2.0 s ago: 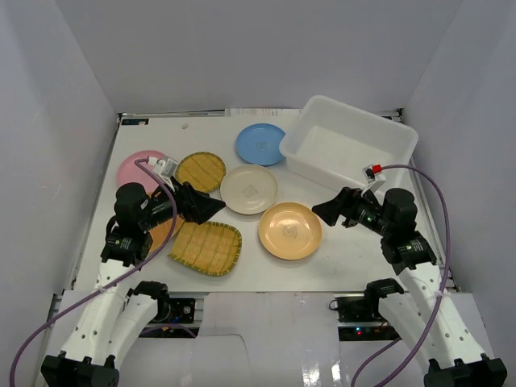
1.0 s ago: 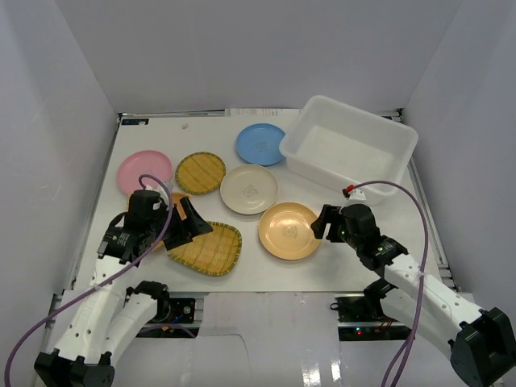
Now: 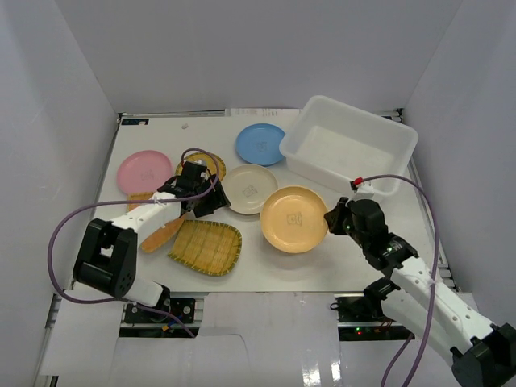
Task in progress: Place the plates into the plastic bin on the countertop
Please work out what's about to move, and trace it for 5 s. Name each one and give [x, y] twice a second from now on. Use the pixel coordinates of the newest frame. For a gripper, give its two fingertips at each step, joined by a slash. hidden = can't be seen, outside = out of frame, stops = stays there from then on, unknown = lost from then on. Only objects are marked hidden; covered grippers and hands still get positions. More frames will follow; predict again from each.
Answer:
yellow plastic plate: [294, 219] [340, 128] [343, 160] hidden hidden hidden hidden hidden hidden hidden hidden
beige plastic plate: [249, 189] [250, 189] [258, 195] [286, 185] [314, 175] [343, 164] [344, 164] [345, 164] [351, 165] stops
blue plastic plate: [261, 144] [261, 144] [261, 144] [261, 144] [261, 144] [261, 144] [261, 144] [262, 142] [264, 132] [200, 98] [208, 148]
robot's left gripper: [213, 211]/[230, 204] [221, 205]/[233, 200] [231, 199]/[231, 199] [242, 171]/[242, 171] [302, 131]/[302, 131] [294, 140]/[313, 137] [226, 150]/[240, 143] [240, 156]/[249, 152] [237, 140]/[237, 140] [165, 119]/[165, 119] [171, 168]/[171, 168]
robot's right gripper: [326, 215]/[326, 215] [369, 138]/[369, 138] [367, 152]/[381, 158] [378, 136]/[378, 136] [370, 136]/[370, 136] [356, 152]/[356, 152] [327, 163]/[328, 163] [290, 180]/[292, 180] [265, 189]/[281, 184] [211, 210]/[230, 203] [179, 203]/[195, 201]

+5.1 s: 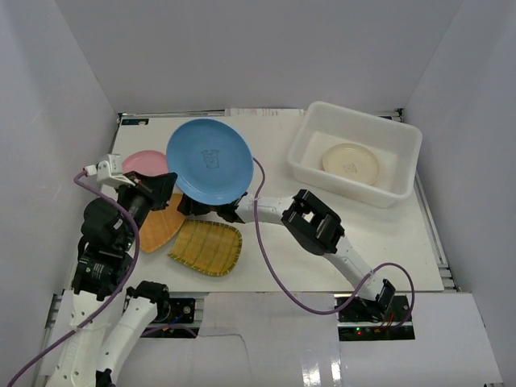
blue plastic plate: [210, 161] [209, 164] [216, 150] [244, 147] [270, 148] [284, 147] [304, 146] [324, 161] [327, 166] stops
orange fan-shaped woven plate: [158, 219] [156, 223] [219, 185] [330, 141] [327, 144] [333, 150] [317, 162] [321, 165] stops
white plastic bin: [355, 153] [355, 153] [355, 153] [355, 153] [353, 154] [349, 156] [340, 160] stops
robot's left gripper: [174, 172]/[174, 172] [172, 175]/[172, 175] [177, 159]/[177, 159] [213, 158]/[213, 158] [245, 155]/[245, 155] [249, 152]/[249, 152] [268, 146]/[268, 146] [292, 157]/[300, 156] [227, 146]/[245, 141] [142, 200]/[152, 182] [142, 215]/[148, 194]
robot's right gripper: [179, 207]/[189, 206] [178, 205]/[179, 204] [279, 130]/[279, 130] [361, 147]/[362, 148] [333, 148]/[333, 149] [359, 153]/[359, 154] [340, 150]/[360, 161] [368, 144]/[385, 153] [274, 192]/[287, 189] [237, 238]/[256, 234] [231, 243]/[240, 244]

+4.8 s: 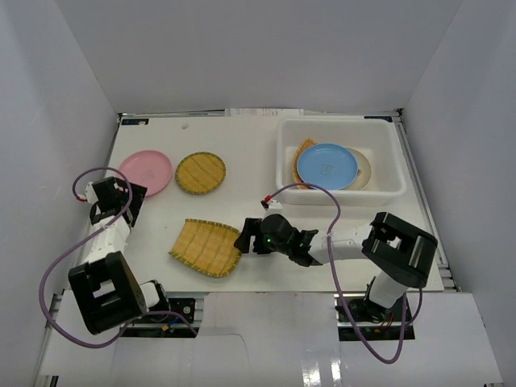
blue plastic plate: [327, 166] [326, 166] [325, 167] [324, 168] [320, 165] [319, 166] [314, 167] stops
green-rimmed oblong bamboo plate: [208, 248] [213, 246] [270, 208] [327, 169] stops
pink plastic plate: [144, 173] [144, 173] [146, 172] [147, 170] [203, 124] [314, 140] [332, 152] stops
round bamboo plate: [200, 173] [200, 173] [203, 173] [205, 173] [206, 173] [206, 173] [206, 173] [206, 173] [206, 173] [207, 172] [224, 170]
robot's left gripper: [137, 211]/[145, 190] [144, 210]/[148, 193] [142, 200]/[145, 188] [140, 195]/[140, 195] [167, 149]/[167, 149] [288, 153]/[288, 153] [286, 150]/[304, 143] [184, 177]/[197, 164] [186, 198]/[196, 185] [193, 184]/[193, 184] [207, 166]/[207, 166]
robot's right gripper: [235, 244]/[253, 243] [236, 243]/[237, 243] [286, 174]/[287, 174] [359, 167]/[360, 168] [356, 149]/[374, 162] [387, 133]/[388, 134] [373, 144]/[375, 145] [321, 165]/[333, 164] [305, 181]/[318, 179] [302, 183]/[315, 181] [309, 175]/[322, 173]

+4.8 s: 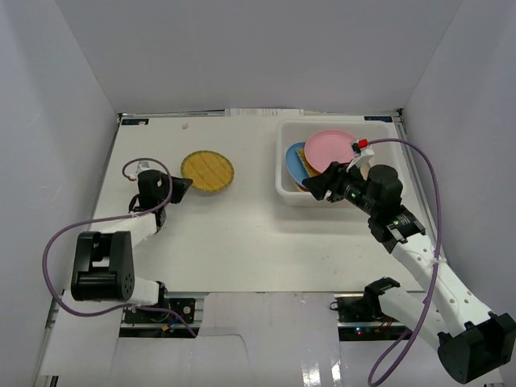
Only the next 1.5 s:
round bamboo plate: [207, 171] [247, 169] [286, 167] [326, 165]
robot's left gripper: [191, 181]/[191, 181] [257, 150]/[257, 150] [293, 156]/[310, 148] [245, 133]/[267, 135]
robot's right gripper: [303, 180]/[316, 178] [320, 169]/[334, 168] [327, 167]/[342, 167] [326, 171]/[347, 169]

